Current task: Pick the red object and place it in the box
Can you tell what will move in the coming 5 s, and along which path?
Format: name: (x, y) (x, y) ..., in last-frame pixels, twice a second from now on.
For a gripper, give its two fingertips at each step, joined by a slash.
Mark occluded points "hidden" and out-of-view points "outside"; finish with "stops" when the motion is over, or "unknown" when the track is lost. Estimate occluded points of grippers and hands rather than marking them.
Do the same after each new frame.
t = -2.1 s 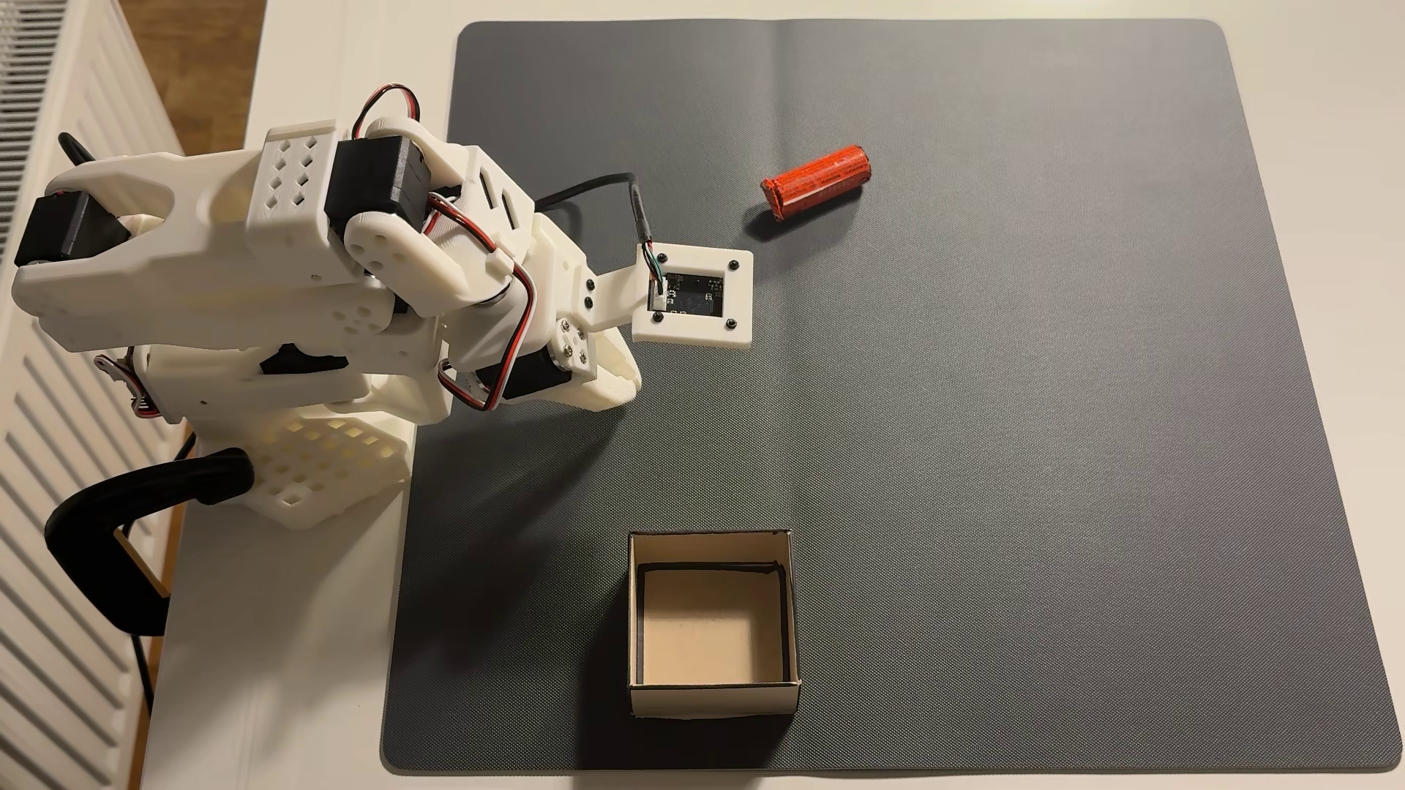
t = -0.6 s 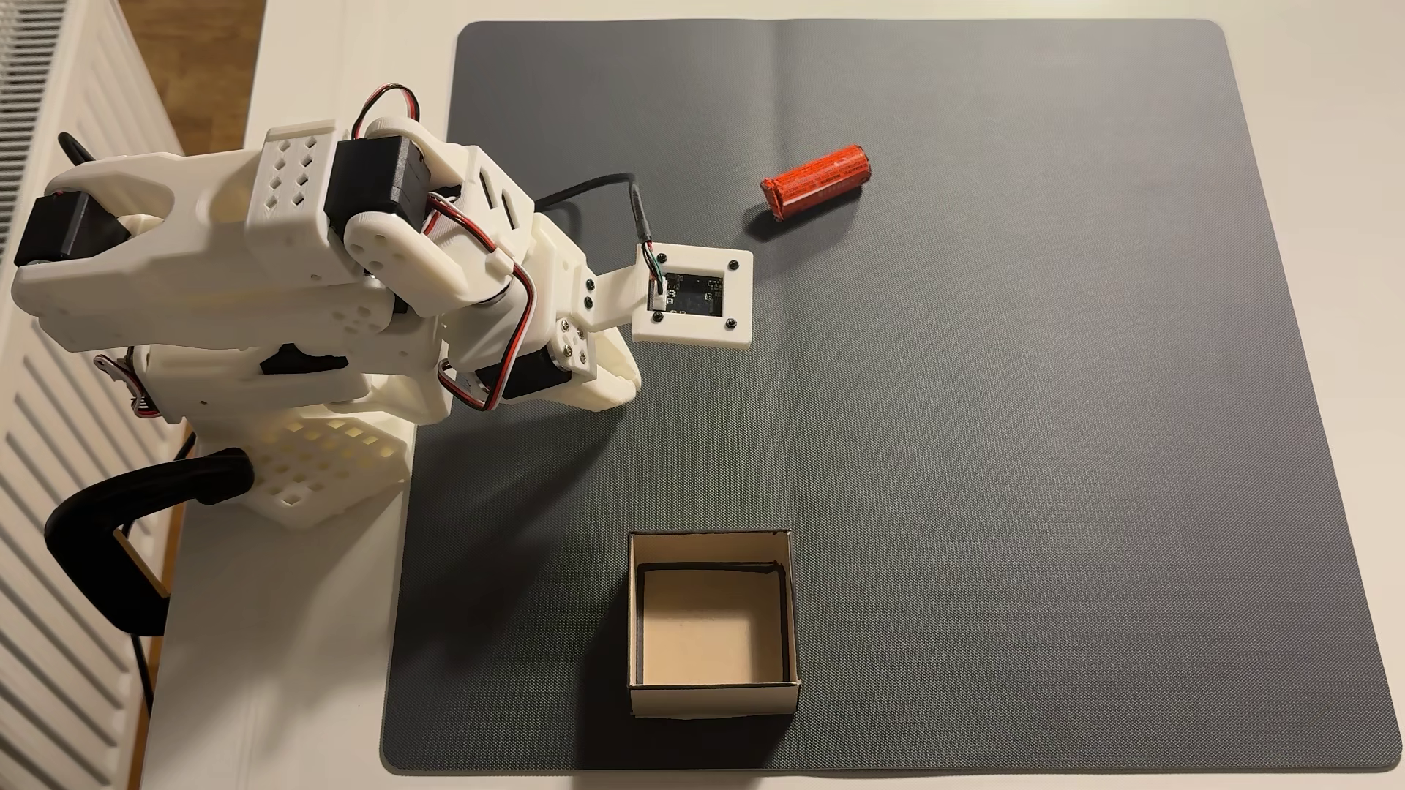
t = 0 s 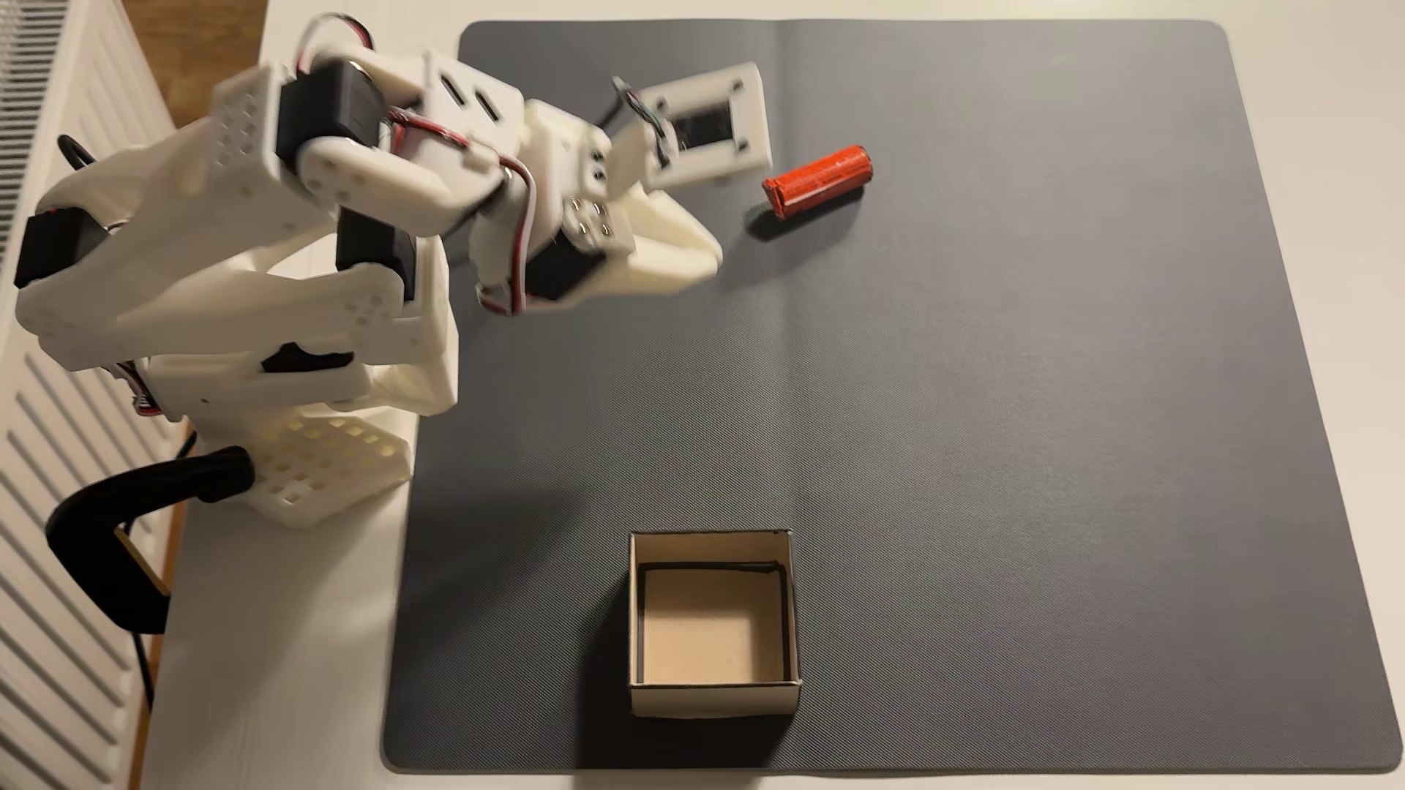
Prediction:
red cylindrical battery: (817, 182) (817, 182) (817, 182) hidden hidden hidden (696, 12) hidden hidden hidden hidden
gripper: (745, 262)/(745, 262) (755, 112)/(755, 112) (784, 122)/(770, 131) (851, 149)/(805, 171) (886, 171)/(838, 191) (867, 168)/(822, 188) (863, 170)/(839, 180) (865, 182)/(865, 182) (886, 245)/(886, 245) (877, 292)/(877, 292) (848, 312)/(847, 312)

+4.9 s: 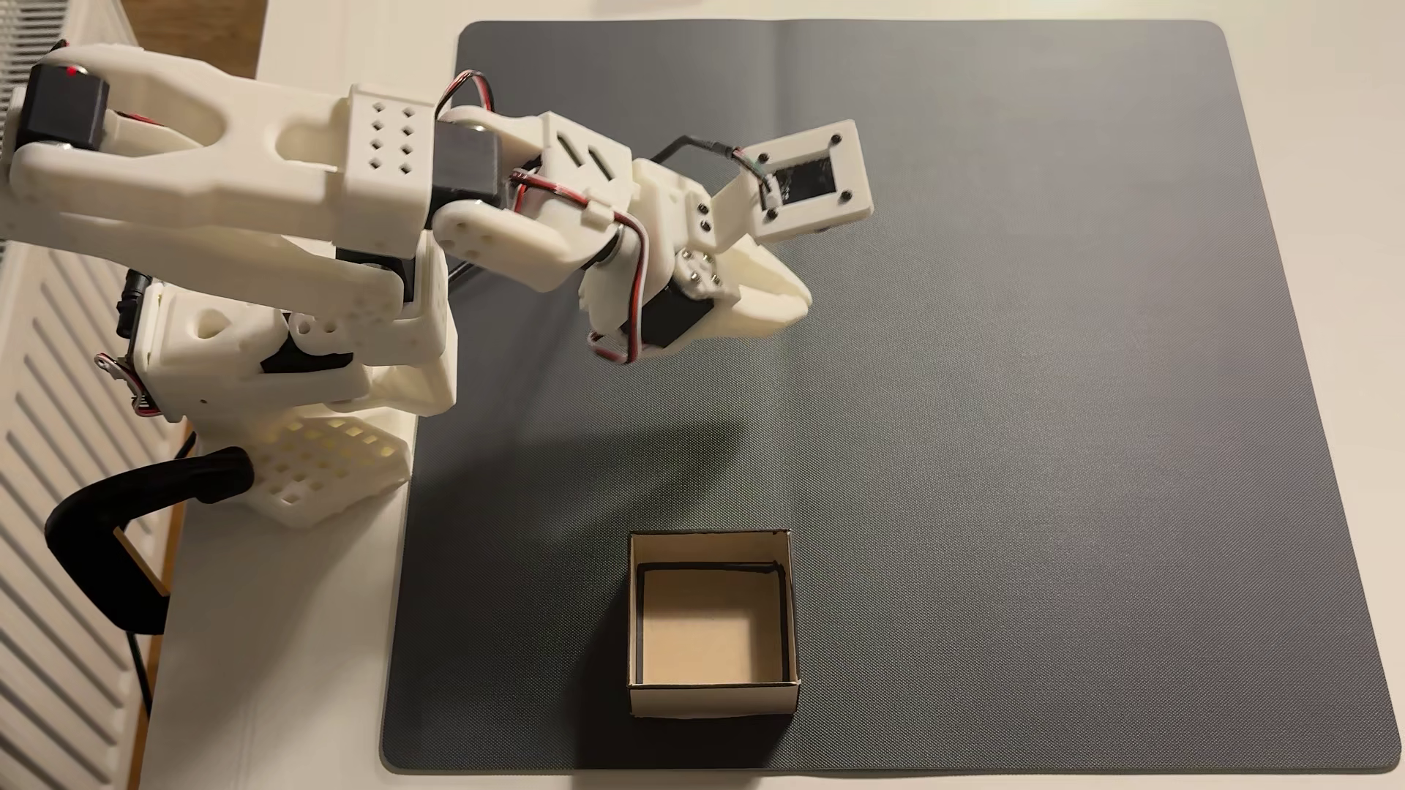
gripper: (851, 306)/(851, 307) (838, 318)/(838, 318) (810, 346)/(810, 346) (784, 362)/(784, 362) (747, 382)/(747, 382) (716, 392)/(716, 392) (705, 396)/(705, 396) (705, 395)/(705, 395) (717, 348)/(717, 349) (714, 369)/(714, 369) (707, 397)/(707, 397)

